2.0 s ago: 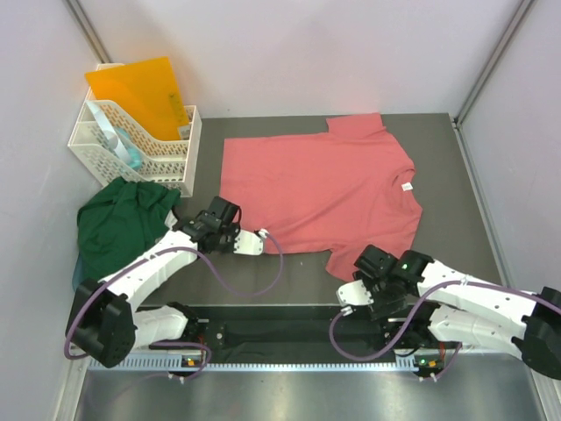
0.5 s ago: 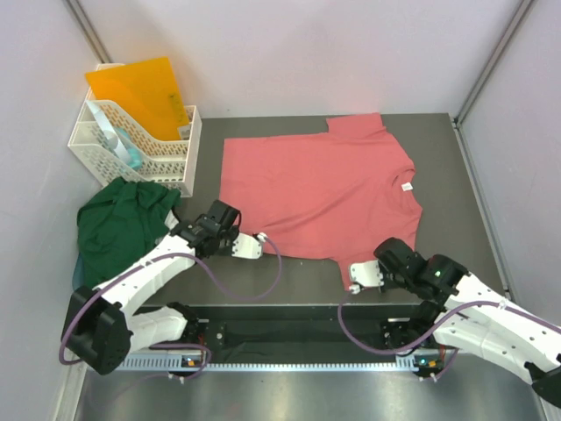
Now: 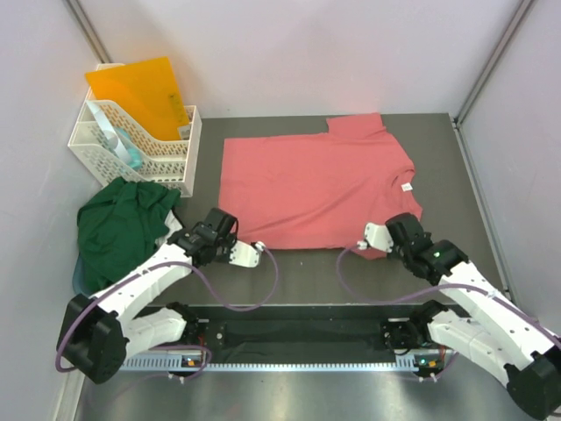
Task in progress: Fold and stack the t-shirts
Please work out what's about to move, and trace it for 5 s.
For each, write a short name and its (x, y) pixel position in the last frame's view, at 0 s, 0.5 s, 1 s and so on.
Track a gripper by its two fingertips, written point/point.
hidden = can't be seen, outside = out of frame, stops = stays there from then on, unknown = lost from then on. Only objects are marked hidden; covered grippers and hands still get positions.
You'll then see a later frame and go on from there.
robot's left gripper: (213, 244)/(213, 244) (234, 246)/(234, 246) (227, 252)/(227, 252) (216, 250)/(216, 250) (209, 253)/(209, 253) (213, 245)/(213, 245) (214, 218)/(214, 218) (217, 211)/(217, 211) (218, 208)/(218, 208) (221, 206)/(221, 206) (223, 203)/(223, 203)
robot's right gripper: (420, 239)/(420, 239) (445, 214)/(445, 214) (443, 208)/(443, 208) (442, 210)/(442, 210) (437, 218)/(437, 218) (434, 213)/(434, 213) (426, 198)/(426, 198) (422, 192)/(422, 192) (413, 182)/(413, 181) (403, 177)/(403, 177) (401, 173)/(401, 172)

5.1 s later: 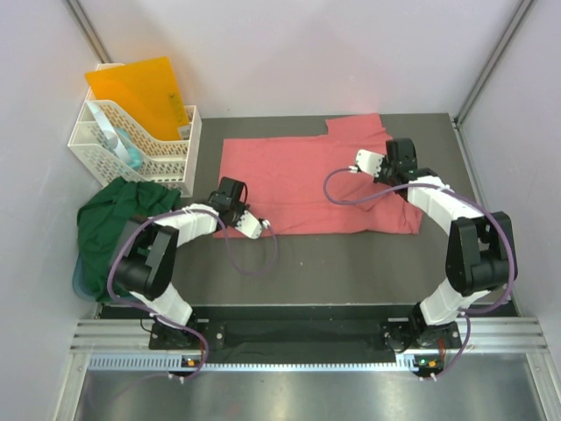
robot's left gripper: (223, 202)/(223, 202) (221, 193)/(221, 193) (224, 187)/(217, 201) (212, 165)/(208, 192) (214, 193)/(208, 218) stops
robot's right gripper: (401, 171)/(401, 171) (401, 172)/(401, 171) (397, 171)/(406, 154) (410, 182)/(423, 167) (410, 221)/(418, 213) (410, 221)/(415, 217) (415, 221)/(416, 220) (413, 226)/(418, 221) (415, 223)/(415, 223) (420, 220)/(420, 220) (422, 223)/(427, 218)

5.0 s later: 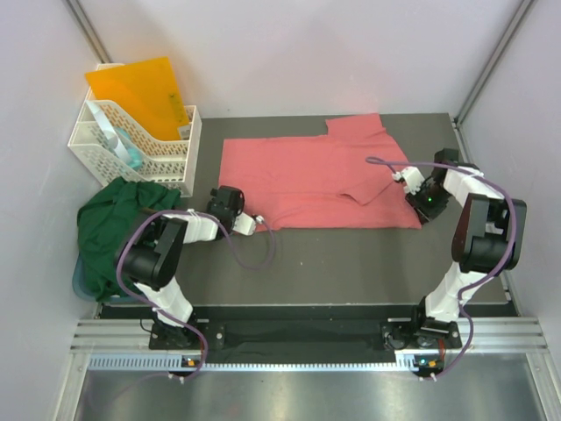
robot's left gripper: (213, 194)/(206, 214) (209, 195)/(201, 218) (209, 170)/(207, 196) (217, 158)/(217, 184) (224, 161)/(222, 186) (227, 162)/(224, 187) stops
robot's right gripper: (422, 223)/(426, 219) (426, 207)/(436, 195) (377, 186)/(384, 172) (355, 170)/(361, 157) (352, 175)/(356, 163) (358, 200)/(361, 190) (361, 209)/(364, 201) (361, 203)/(363, 199) (364, 198)/(364, 198) (357, 176)/(358, 176) (350, 176)/(350, 175)

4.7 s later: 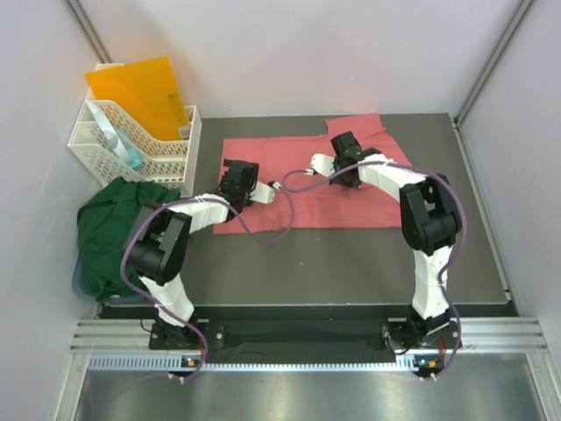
robot's left gripper: (229, 162)/(226, 186) (230, 161)/(227, 186) (231, 160)/(229, 184) (232, 160)/(230, 184) (233, 157)/(230, 181) (234, 157)/(231, 181) (234, 157)/(231, 181) (220, 136)/(228, 162) (224, 188)/(221, 216) (232, 204)/(227, 231) (226, 226)/(226, 226)
robot's right gripper: (353, 181)/(353, 180) (348, 173)/(349, 169) (345, 166)/(346, 159) (361, 174)/(361, 174) (363, 182)/(363, 182) (364, 183)/(364, 183) (363, 170)/(363, 170) (363, 153)/(374, 137) (393, 225)/(395, 205) (391, 231)/(392, 210) (395, 224)/(395, 222)

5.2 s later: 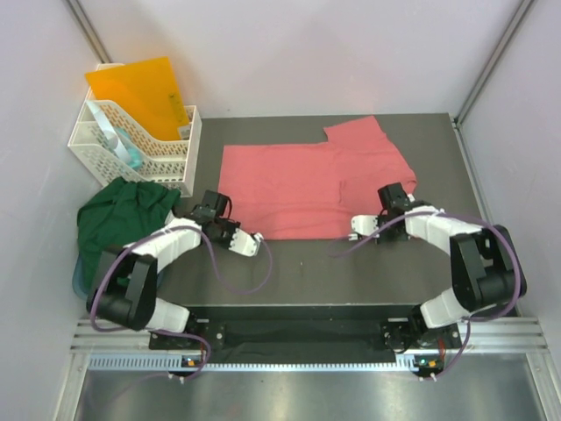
coral red t-shirt: (320, 186) (319, 201) (319, 214) stops
robot's left gripper: (223, 233)/(223, 233) (219, 264)/(219, 264) (216, 241)/(206, 266) (221, 156)/(231, 181) (215, 143)/(230, 160) (214, 152)/(226, 169) (216, 150)/(225, 167) (216, 159)/(219, 176) (219, 167)/(222, 177) (221, 174)/(221, 174) (222, 175)/(222, 175)
robot's right gripper: (399, 232)/(399, 232) (409, 256)/(408, 255) (414, 257)/(410, 234) (389, 155)/(404, 139) (374, 154)/(390, 147) (360, 148)/(375, 143) (356, 152)/(370, 148) (358, 150)/(373, 146) (359, 149)/(374, 145) (361, 147)/(375, 143) (359, 145)/(367, 143)

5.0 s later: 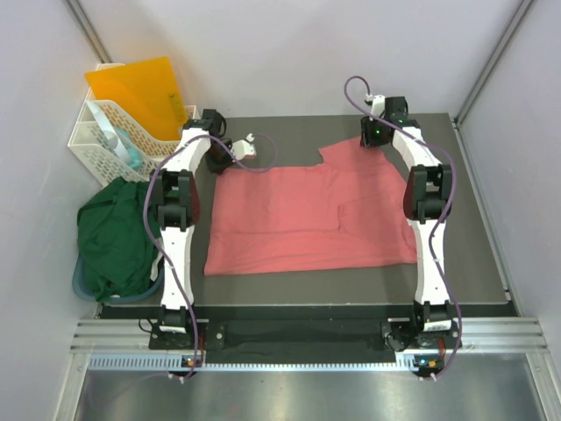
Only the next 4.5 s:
coral red t-shirt: (319, 214) (319, 214) (319, 214) (319, 213) (320, 211) (319, 210) (317, 212) (316, 219) (316, 225) (317, 231)
robot's left gripper: (222, 175)/(222, 175) (223, 177)/(223, 177) (223, 179)/(223, 179) (224, 179)/(224, 179) (222, 170)/(222, 170) (217, 164)/(217, 164) (210, 171)/(210, 171) (206, 179)/(206, 179) (205, 196)/(205, 196) (202, 213)/(202, 213)
robot's right gripper: (359, 145)/(368, 143) (363, 144)/(369, 143) (369, 143)/(371, 143) (372, 142)/(372, 142) (376, 136)/(376, 136) (383, 129)/(383, 129) (400, 145)/(400, 145) (412, 167)/(412, 167) (416, 186)/(416, 186) (420, 202)/(420, 202)

